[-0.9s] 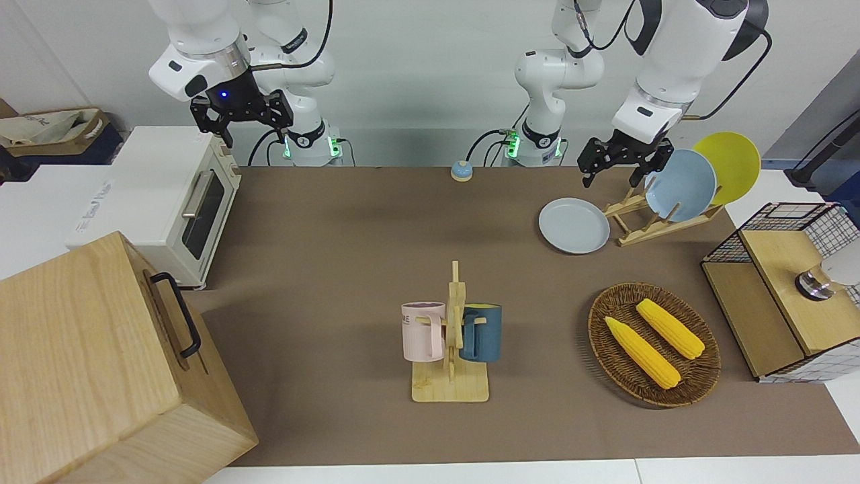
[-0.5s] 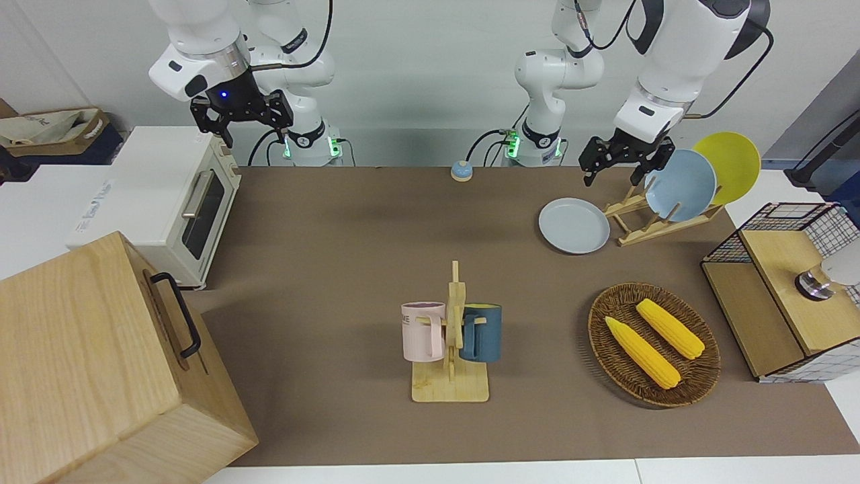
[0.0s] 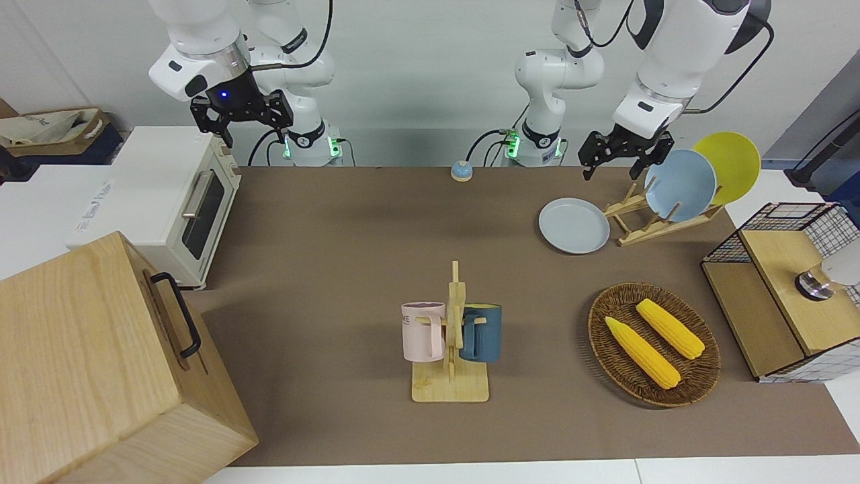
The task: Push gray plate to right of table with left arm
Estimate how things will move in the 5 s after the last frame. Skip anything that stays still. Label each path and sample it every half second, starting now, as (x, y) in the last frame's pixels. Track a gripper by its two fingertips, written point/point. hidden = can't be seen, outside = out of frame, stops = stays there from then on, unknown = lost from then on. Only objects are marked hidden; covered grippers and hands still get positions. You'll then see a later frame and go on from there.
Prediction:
robot's left gripper: (588, 177)/(631, 176) (582, 164)/(624, 164) (585, 179)/(627, 181) (600, 198)/(638, 200) (598, 207)/(633, 208) (594, 214)/(627, 214) (592, 220)/(624, 220) (589, 228)/(619, 228) (600, 231)/(606, 231) stops

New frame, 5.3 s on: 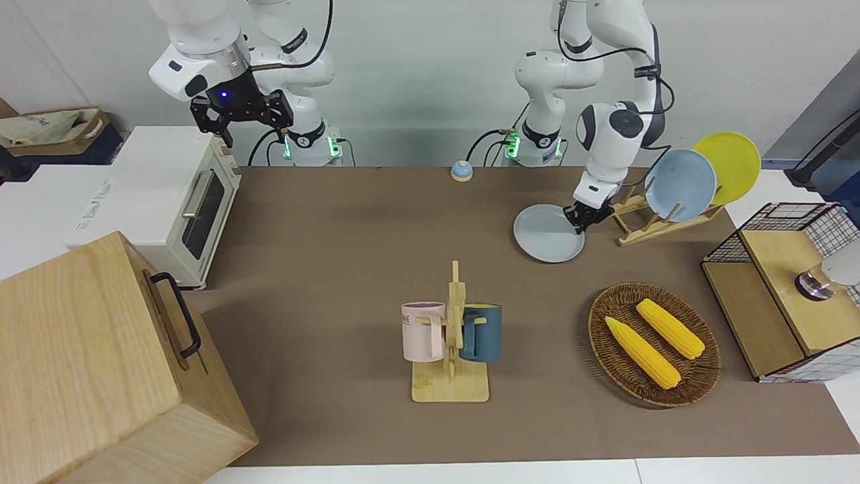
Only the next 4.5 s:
gray plate: (550, 233) (494, 235) (438, 237) (398, 239) (376, 241) stops
robot's left gripper: (578, 232)/(579, 232) (521, 227)/(522, 226) (461, 227)/(463, 226) (426, 229)/(427, 228) (404, 230)/(406, 229) (404, 234)/(421, 226) (409, 222)/(440, 212) (475, 199)/(512, 194) (537, 184)/(577, 180) (575, 167)/(616, 163)

